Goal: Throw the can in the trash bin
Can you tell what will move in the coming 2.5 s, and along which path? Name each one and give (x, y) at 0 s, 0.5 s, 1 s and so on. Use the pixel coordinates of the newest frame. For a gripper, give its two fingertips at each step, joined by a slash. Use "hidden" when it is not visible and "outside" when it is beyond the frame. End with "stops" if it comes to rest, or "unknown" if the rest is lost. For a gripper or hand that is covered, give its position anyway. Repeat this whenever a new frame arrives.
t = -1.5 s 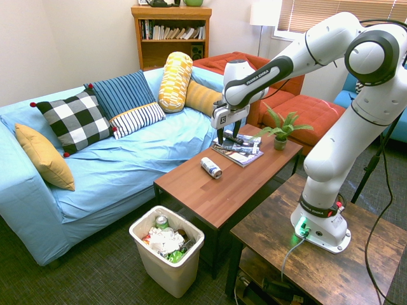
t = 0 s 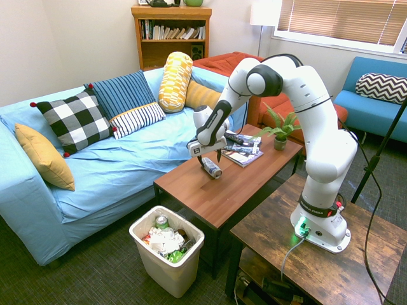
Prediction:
silver and blue can: (211, 168) (211, 168) (211, 168) (195, 162) (174, 186) (169, 209)
robot gripper: (203, 167)/(219, 161) (202, 170)/(216, 164) (204, 170)/(214, 165) (188, 163)/(197, 157) (167, 189)/(175, 181) (162, 213)/(170, 204)

